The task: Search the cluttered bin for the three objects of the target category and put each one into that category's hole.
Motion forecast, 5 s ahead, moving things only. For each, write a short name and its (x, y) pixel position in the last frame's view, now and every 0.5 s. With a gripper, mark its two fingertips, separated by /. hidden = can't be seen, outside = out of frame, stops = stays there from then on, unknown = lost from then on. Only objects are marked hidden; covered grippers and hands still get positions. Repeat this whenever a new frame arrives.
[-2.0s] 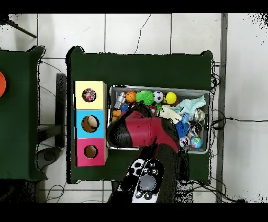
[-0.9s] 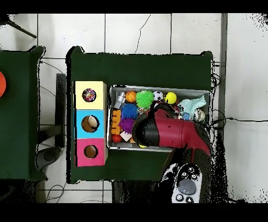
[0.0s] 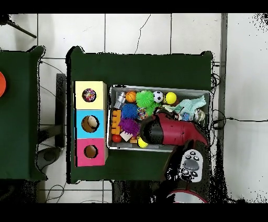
mint green cloth: (188, 105) (188, 105) (188, 105) (188, 105) (189, 105) (191, 105) (188, 105) (179, 104) (172, 105) (164, 107) (154, 110)
gripper: (167, 108)/(176, 110) (171, 109)/(179, 112) (172, 110)/(180, 113) (174, 110)/(181, 113) (176, 108)/(181, 110) (179, 107)/(179, 107) (175, 103)/(175, 103) (161, 104)/(161, 104) (154, 103)/(154, 103) (147, 108)/(147, 108) (131, 112)/(131, 112)

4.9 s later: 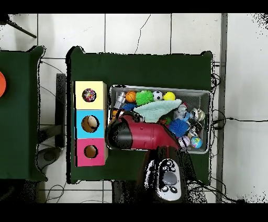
mint green cloth: (156, 111) (148, 110) (148, 109) (155, 109) (162, 109) hidden hidden hidden hidden (182, 112) (182, 113)
cream cloth: hidden (138, 124) (140, 124) (146, 114) (153, 107) (161, 106) (171, 106) (178, 105) (180, 105) (175, 106) (172, 109)
gripper: (133, 111)/(133, 111) (122, 113)/(122, 113) (130, 114)/(130, 114) (151, 109)/(151, 109) (170, 107)/(170, 107) (182, 104)/(182, 104) (193, 103)/(193, 103) (203, 105)/(203, 105) (203, 106)/(203, 106) (194, 108)/(194, 108) (192, 115)/(192, 115)

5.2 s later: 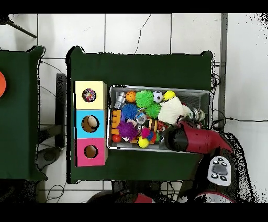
gripper: (191, 118)/(195, 119) (188, 119)/(196, 122) (185, 117)/(193, 120) (183, 111)/(192, 114) (179, 105)/(188, 108) (164, 96)/(173, 100) (149, 98)/(157, 102) (138, 103)/(146, 106) (132, 107)/(140, 110) (133, 113)/(141, 115) (138, 113)/(145, 115)

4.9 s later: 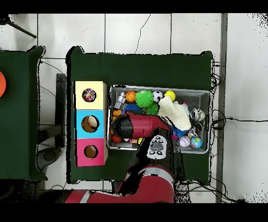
yellow ball: (170, 96) (170, 96) (170, 96) (170, 96) (170, 96) (170, 96) (170, 96) (170, 96) (170, 96) (173, 96) (176, 97)
small soccer ball: (157, 96) (157, 96) (157, 96) (157, 96) (157, 96) (157, 96) (157, 96) (157, 96) (156, 96) (160, 96) (164, 96)
green spiky ball: (145, 98) (145, 98) (145, 98) (145, 98) (145, 98) (145, 98) (145, 98) (144, 97) (143, 97) (150, 97) (153, 97)
lime green bowl: hidden hidden hidden (1, 120) (5, 131) (5, 137) (5, 137) (5, 137) (5, 137) (5, 137) hidden
blue bowl: hidden hidden hidden hidden (3, 122) (1, 115) stops
gripper: (137, 113)/(144, 115) (145, 113)/(152, 116) (155, 113)/(162, 116) (152, 110)/(159, 113) (150, 104)/(157, 107) (146, 97)/(153, 100) (137, 97)/(144, 100) (132, 96)/(140, 99) (132, 94)/(139, 96) (141, 94)/(148, 96) (156, 92)/(164, 94)

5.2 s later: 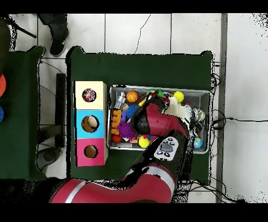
green spiky ball: (155, 97) (149, 98) stops
purple spiky ball: (127, 130) (127, 130) (127, 130) (127, 130) (127, 130) (127, 130) (126, 130) (126, 129) (127, 128) hidden (133, 127)
lime green bowl: hidden (2, 82) (3, 79) hidden (8, 21) hidden hidden hidden hidden hidden hidden
gripper: (162, 90)/(169, 93) (169, 88)/(177, 91) (169, 97)/(177, 101) (166, 97)/(173, 102) (154, 102)/(162, 106) (143, 115)/(150, 119) (134, 127)/(141, 131) (135, 126)/(142, 130) (138, 123)/(145, 127) (144, 113)/(151, 115) (150, 112)/(157, 114)

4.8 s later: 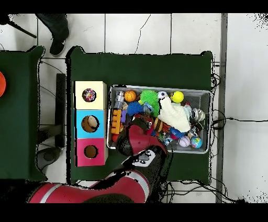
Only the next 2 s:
mint green cloth: (180, 114) (180, 114) (180, 114) (176, 115) (174, 114)
purple spiky ball: (131, 127) (134, 128) (135, 128) (136, 129) (137, 129)
gripper: (145, 110)/(153, 112) (153, 112)/(160, 114) (159, 112)/(167, 114) (160, 130)/(167, 134) (163, 122)/(170, 127)

